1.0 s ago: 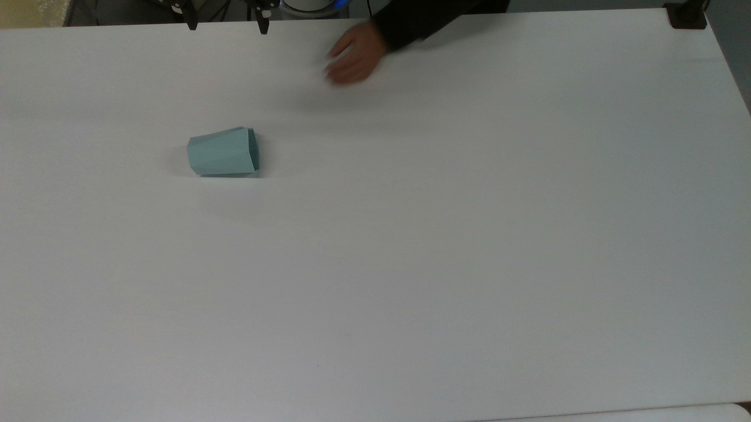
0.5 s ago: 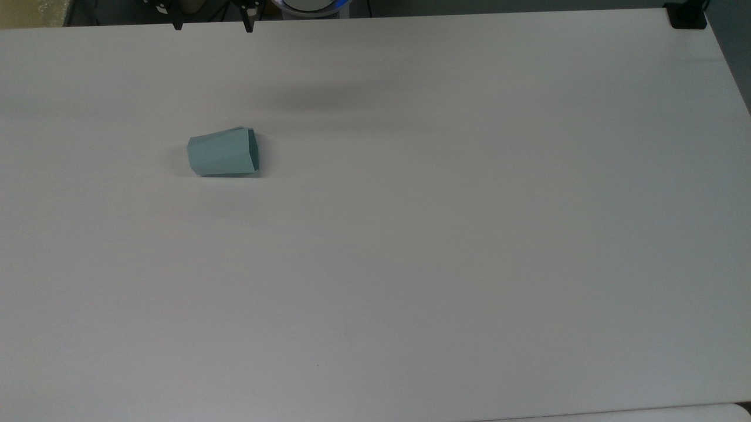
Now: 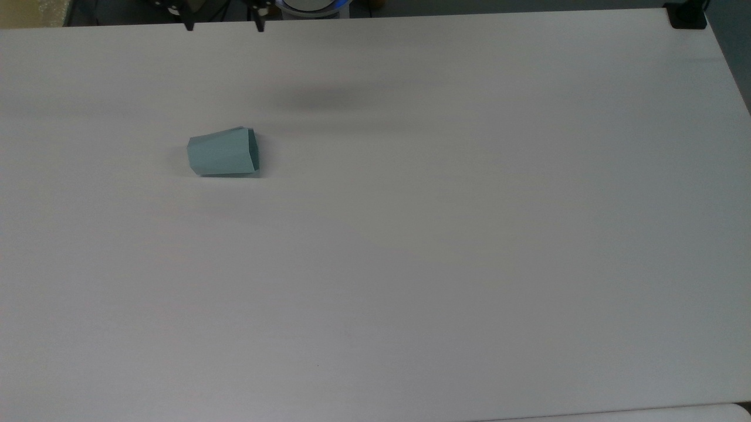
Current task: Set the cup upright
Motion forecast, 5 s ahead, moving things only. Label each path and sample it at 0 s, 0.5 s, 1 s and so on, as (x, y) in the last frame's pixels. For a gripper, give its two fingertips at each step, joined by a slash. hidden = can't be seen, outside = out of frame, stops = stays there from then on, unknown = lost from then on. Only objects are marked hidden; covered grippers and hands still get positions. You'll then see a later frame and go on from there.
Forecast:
teal hexagonal cup: (225, 152) (225, 152) (225, 152) (225, 152) (225, 152) (225, 152) (225, 152) (224, 156) (233, 154) (266, 154) (328, 142)
black robot gripper: (190, 29)/(261, 30) (255, 74)/(315, 87) (276, 112)/(323, 131) (257, 126)/(297, 149) (226, 129)/(263, 156) (210, 130)/(245, 155) (208, 141)/(230, 154) (208, 145)/(216, 150) (211, 145)/(219, 151) (239, 149)/(247, 152) (301, 141)/(308, 144)

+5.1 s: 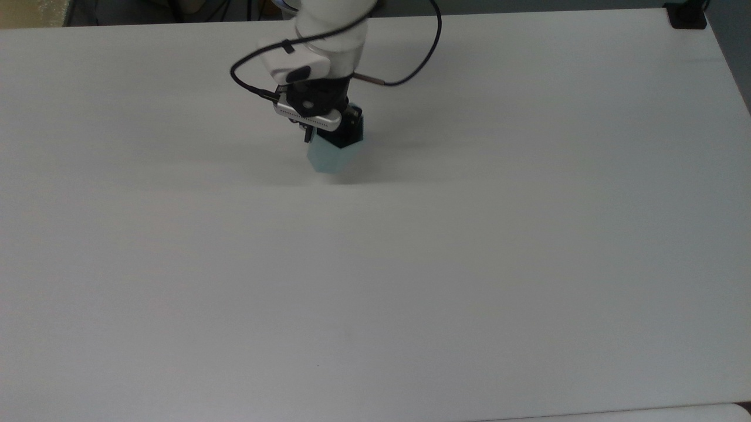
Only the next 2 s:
teal hexagonal cup: (334, 141) (340, 145) (330, 163) stops
black robot gripper: (307, 141)/(315, 143) (313, 152)/(320, 153) (306, 169)/(313, 170) (296, 167)/(320, 176) (280, 150)/(328, 164)

